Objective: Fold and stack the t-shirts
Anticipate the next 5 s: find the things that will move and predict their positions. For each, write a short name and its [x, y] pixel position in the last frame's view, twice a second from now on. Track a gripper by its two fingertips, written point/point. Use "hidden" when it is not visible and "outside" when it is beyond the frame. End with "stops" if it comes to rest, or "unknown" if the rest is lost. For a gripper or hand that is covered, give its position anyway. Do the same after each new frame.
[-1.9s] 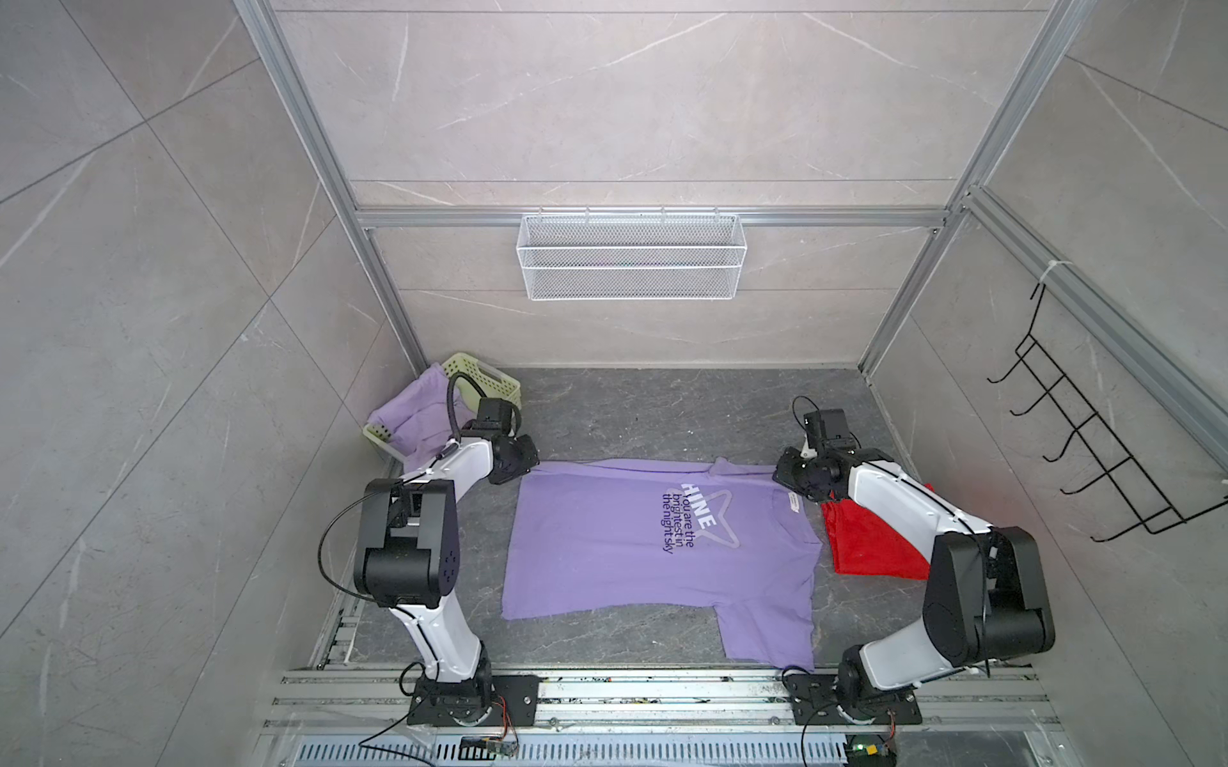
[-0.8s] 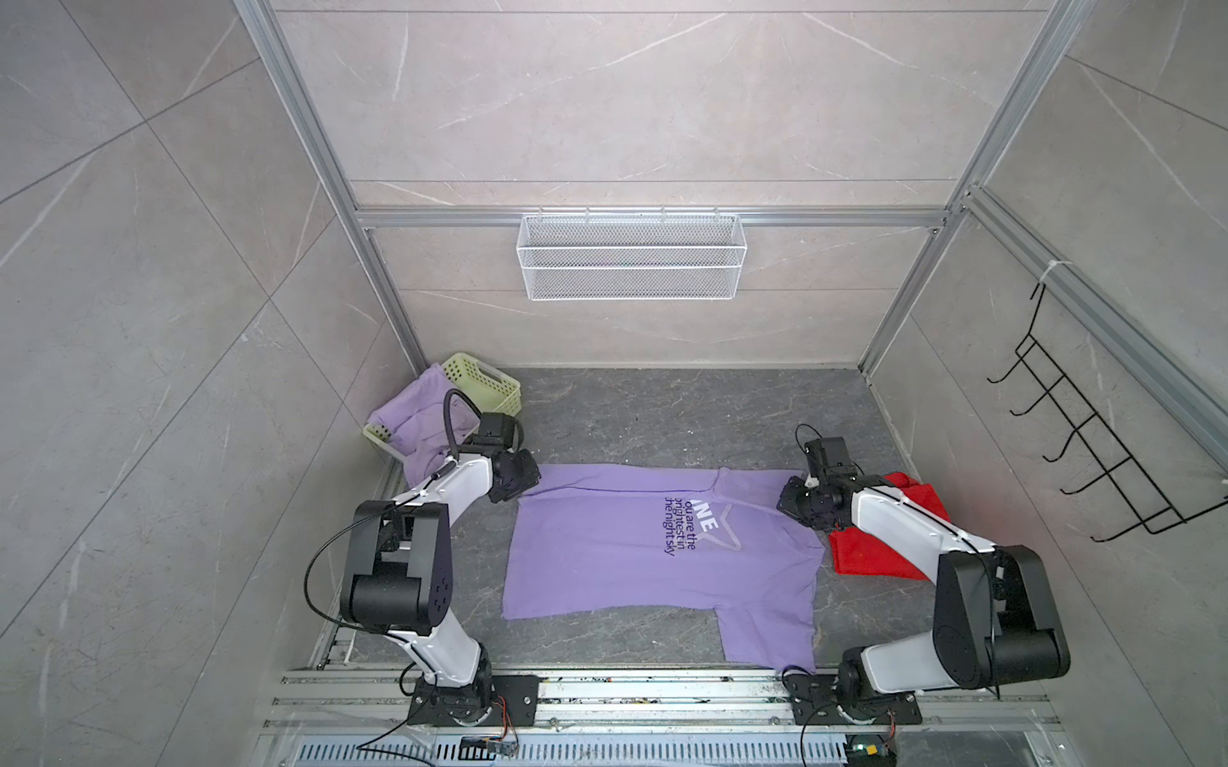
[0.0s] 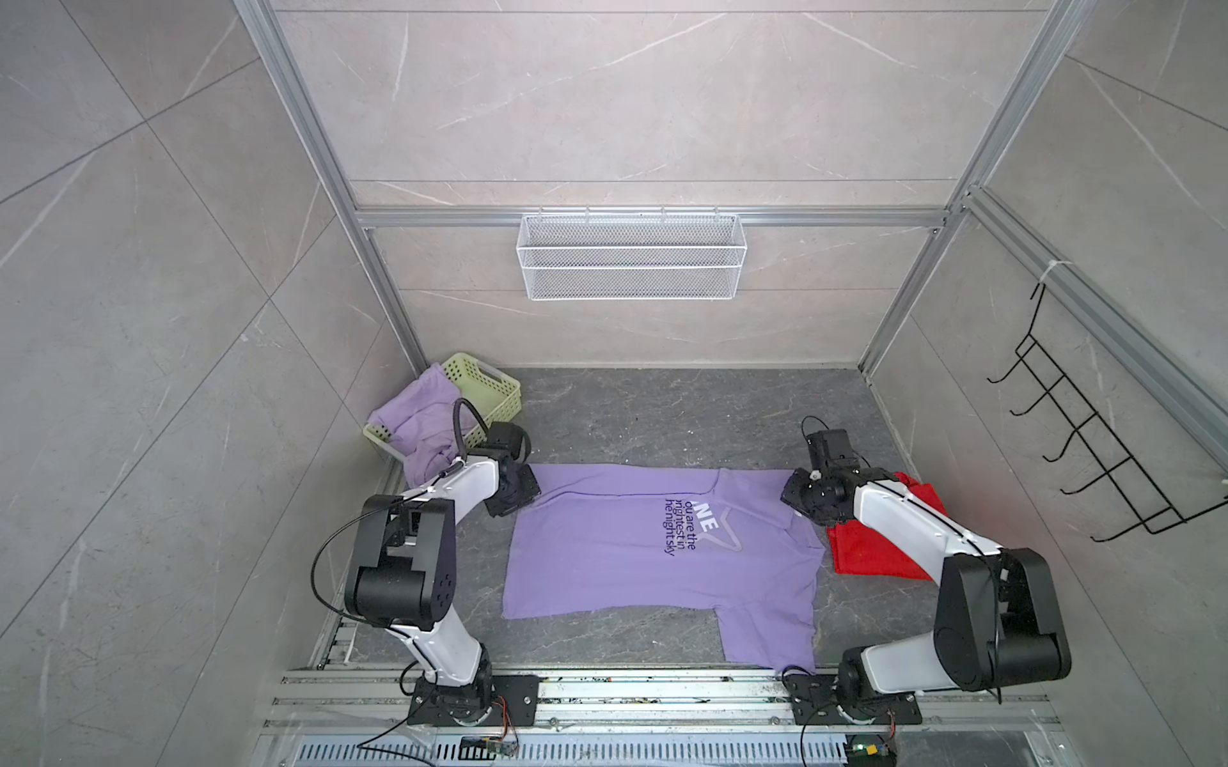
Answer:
robot's left gripper: [516, 501]/[524, 497] [522, 490]/[530, 486] [523, 488]/[531, 485] [524, 486]/[532, 482] [533, 473]/[541, 470] [539, 463]/[547, 460] [539, 465]/[547, 462] [532, 473]/[540, 469] stops
robot's right gripper: [785, 495]/[804, 507] [726, 455]/[744, 466] [716, 465]/[731, 474] [726, 474]/[727, 474] [718, 502]/[727, 508] [732, 495]/[764, 513] [749, 473]/[775, 487] [753, 478]/[772, 487] [761, 485]/[762, 486] [766, 479]/[776, 485] [752, 486]/[772, 496]

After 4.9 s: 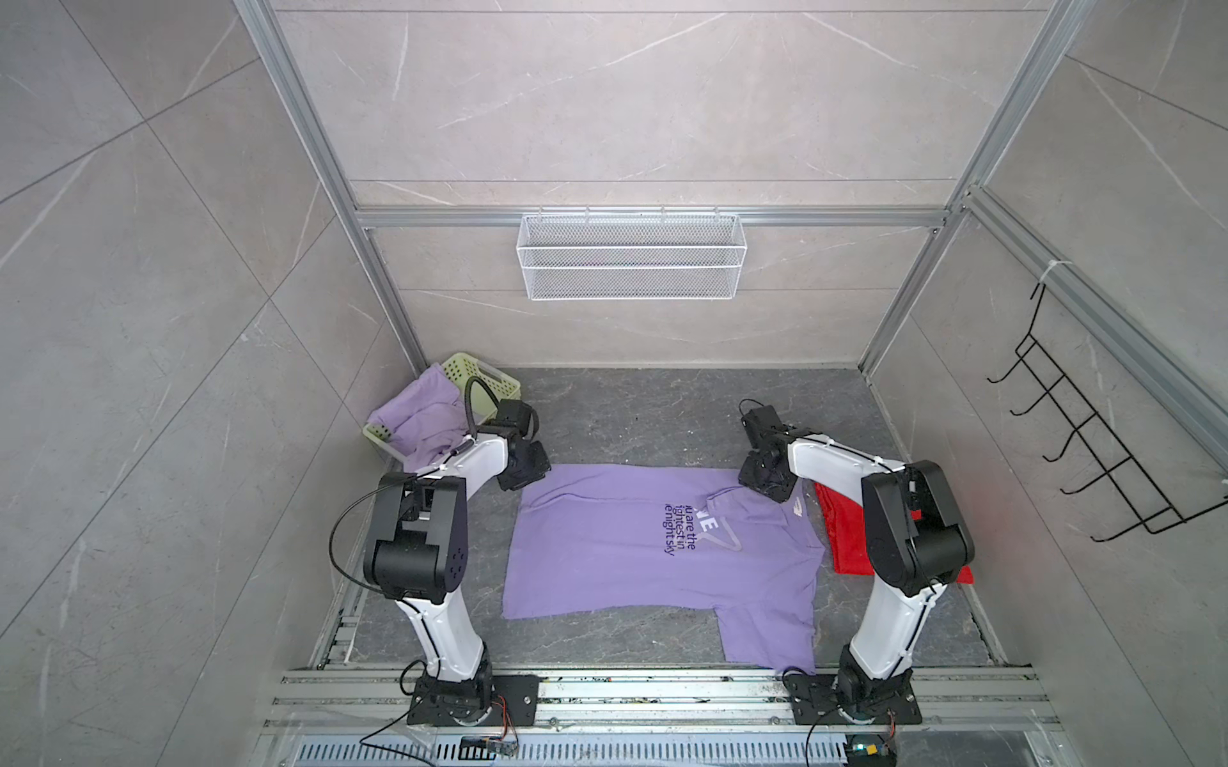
purple printed t-shirt: [668, 546] [668, 546] [668, 546] [668, 546] [668, 546] [668, 541] [670, 500] [670, 476] stops
robot's left gripper: [530, 475]/[538, 471] [530, 476]/[537, 472] [530, 477]/[538, 473] [533, 474]/[541, 470] [536, 474]/[545, 469] [547, 489]/[556, 484] [555, 436]/[564, 432] [553, 426]/[567, 419] [527, 456]/[549, 445] [513, 545]/[535, 531] [518, 535]/[528, 527]
robot's right gripper: [751, 482]/[771, 492] [763, 492]/[767, 494] [778, 494]/[779, 495] [761, 539]/[788, 553] [749, 491]/[777, 505] [750, 487]/[775, 501] [747, 437]/[768, 449] [745, 413]/[768, 423] [775, 441]/[803, 458] [779, 529]/[807, 549] [781, 532]/[809, 553]

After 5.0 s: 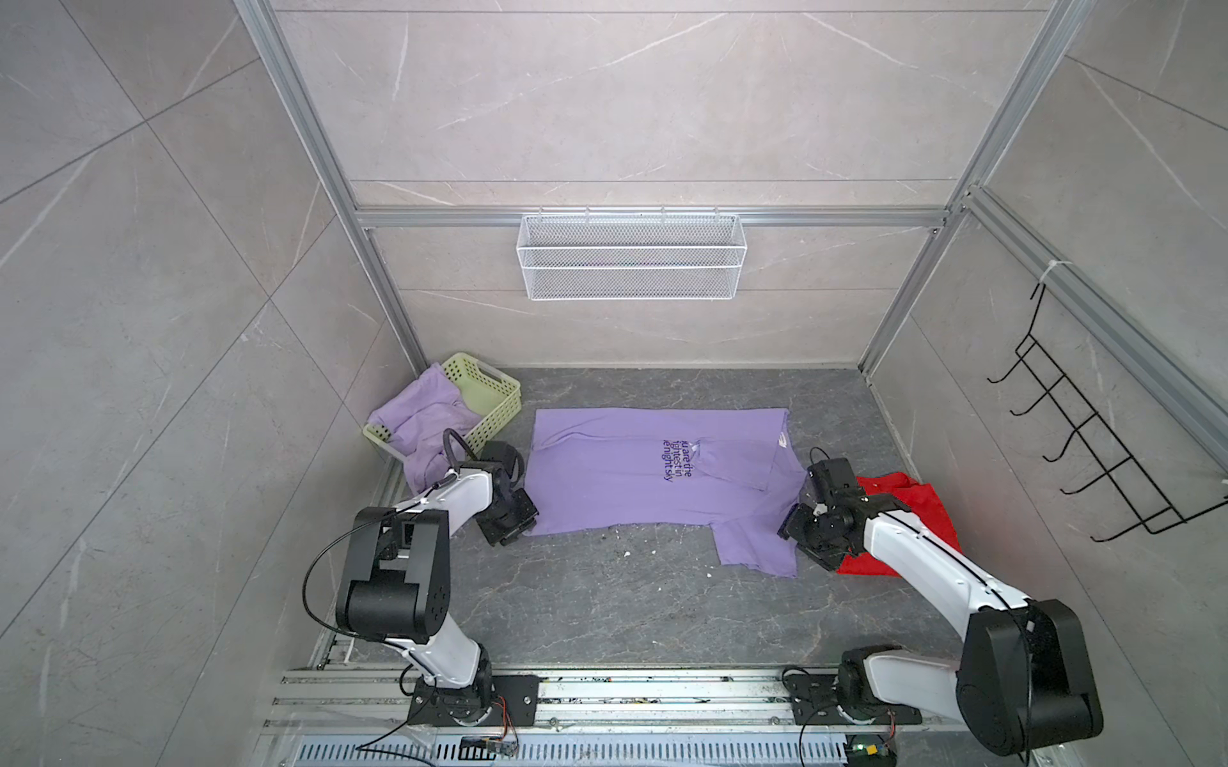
purple printed t-shirt: [670, 476] [670, 476] [670, 476] [670, 476] [667, 461] [665, 450] stops
robot's left gripper: [518, 536]/[529, 527] [528, 519]/[528, 519] [529, 511]/[529, 511] [528, 513]/[529, 513] [530, 485]/[530, 485] [538, 452]/[538, 451] [537, 445]/[537, 445] [534, 441]/[534, 441] [528, 436]/[541, 424] [527, 436]/[542, 423] [532, 449]/[548, 435]
robot's right gripper: [781, 533]/[809, 554] [783, 546]/[808, 567] [783, 561]/[800, 579] [788, 570]/[789, 571] [797, 498]/[798, 499] [779, 413]/[780, 414] [774, 410]/[775, 411] [781, 412]/[782, 413] [769, 393]/[782, 409] [757, 431]/[769, 447] [733, 447]/[744, 462]

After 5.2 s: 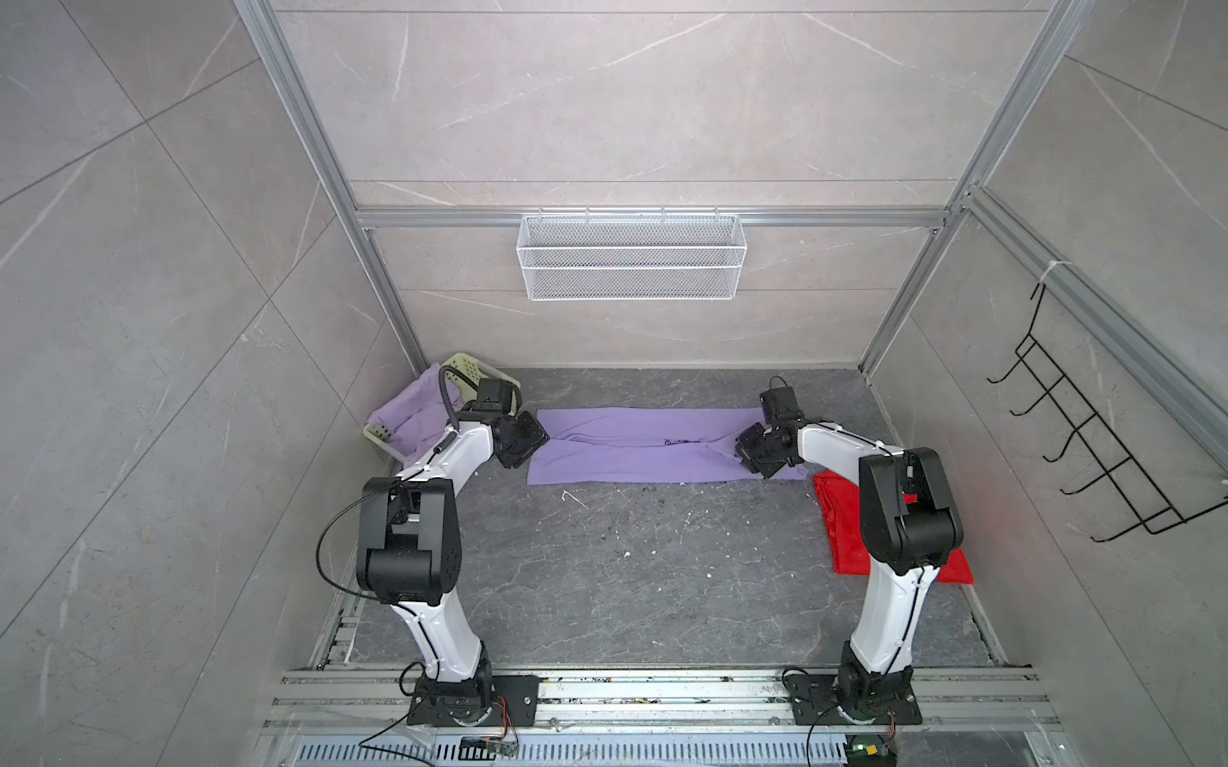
purple printed t-shirt: [664, 447] [664, 447] [664, 447] [664, 447] [660, 460] [655, 476] [677, 495] [688, 500] [682, 500] [673, 500] [672, 500]
robot's left gripper: [532, 448]/[548, 434] [532, 448]/[547, 434] [532, 448]/[549, 434] [565, 419]/[584, 409] [566, 437]/[585, 427] [589, 516]/[610, 506] [696, 580]/[720, 577] [698, 583]/[721, 577] [686, 589]/[711, 583] [652, 564]/[687, 564] [608, 540]/[644, 536]
robot's right gripper: [736, 454]/[742, 461] [727, 423]/[727, 424] [708, 397]/[724, 411] [724, 429]/[740, 443] [716, 420]/[732, 434] [689, 394]/[704, 407] [643, 397]/[656, 408] [648, 398]/[661, 410] [665, 395]/[677, 407] [657, 367]/[675, 382] [687, 356]/[709, 371]

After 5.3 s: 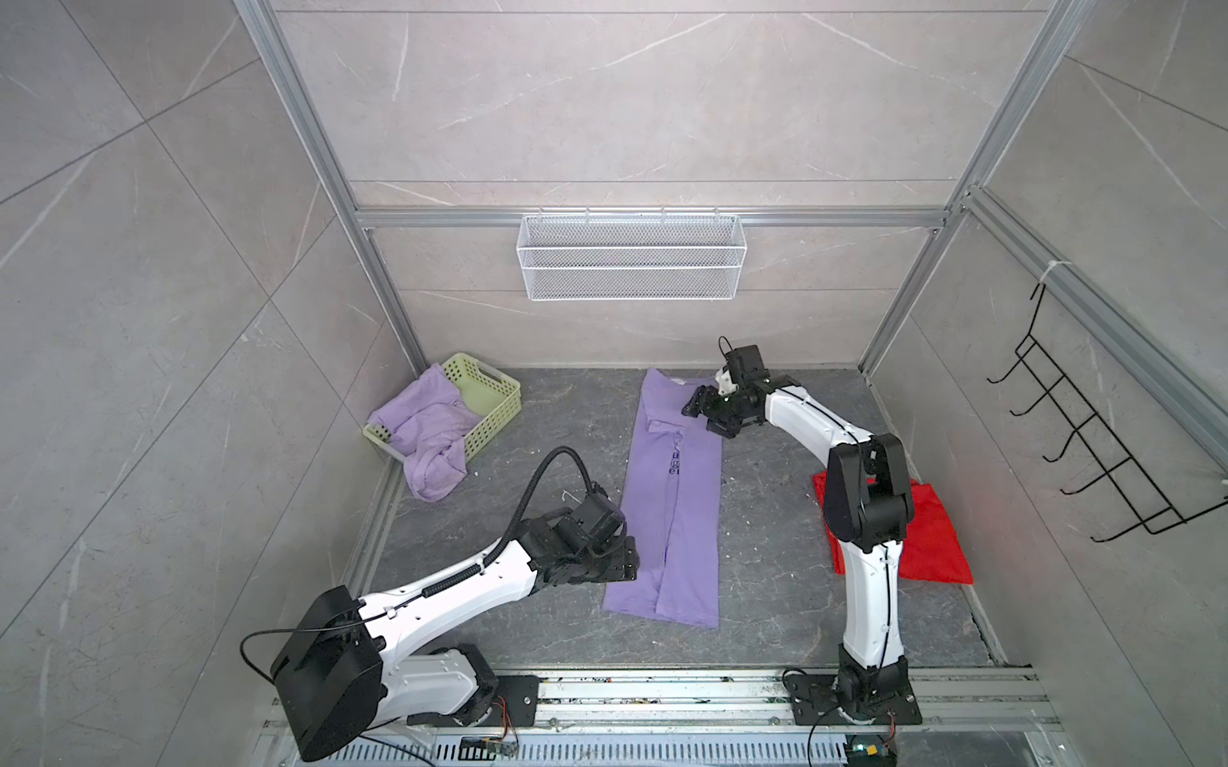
robot's left gripper: [603, 563]/[638, 560] [626, 587]/[660, 586] [641, 590]/[675, 587] [656, 593]/[690, 591] [647, 599]/[681, 598] [626, 579]/[656, 577] [614, 616]/[638, 611] [618, 627]/[635, 622] [636, 615]/[646, 611] [634, 612]/[635, 611] [641, 560]/[643, 560]
robot's right gripper: [682, 411]/[705, 425] [659, 416]/[681, 429] [645, 408]/[667, 420] [636, 412]/[657, 424] [635, 410]/[657, 420] [672, 375]/[697, 386] [736, 554]/[762, 571] [736, 598]/[758, 617] [721, 600]/[740, 618] [732, 606]/[733, 607] [718, 558]/[719, 558]

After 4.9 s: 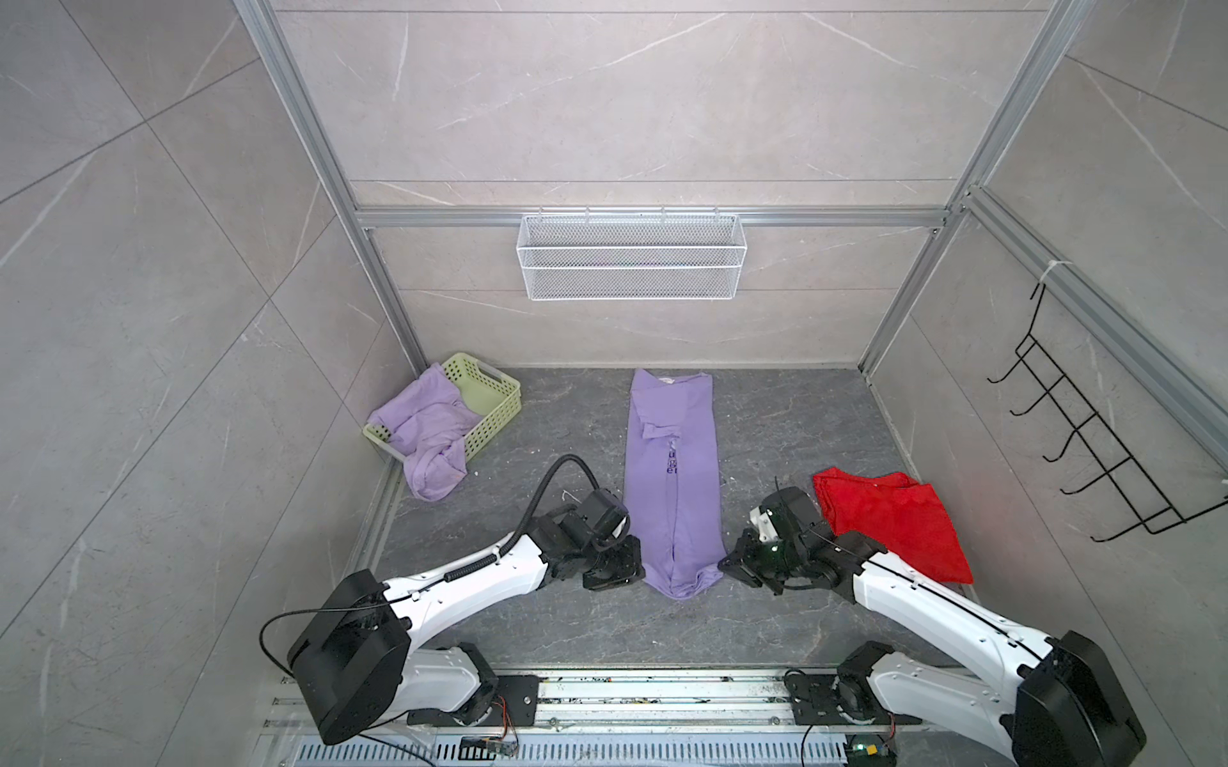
purple printed t-shirt: [673, 485] [670, 458] [670, 449] [670, 445] [670, 445] [670, 445] [670, 444] [671, 441] [671, 440] [670, 447] [670, 453]
robot's left gripper: [642, 572]/[643, 571] [651, 486]/[651, 486] [646, 447]/[647, 447] [639, 438]/[646, 434] [615, 448]/[635, 438] [598, 510]/[621, 495] [615, 507]/[628, 496] [634, 492]/[634, 492] [643, 479]/[643, 478] [625, 507]/[642, 490] [629, 531]/[652, 510]
robot's right gripper: [719, 566]/[720, 567] [696, 485]/[697, 486] [704, 458]/[705, 459] [707, 448]/[708, 449] [709, 435]/[720, 447] [700, 472]/[719, 488] [698, 503]/[721, 527] [676, 493]/[695, 523] [674, 480]/[684, 509] [685, 507]/[688, 512] [685, 513]/[686, 516]

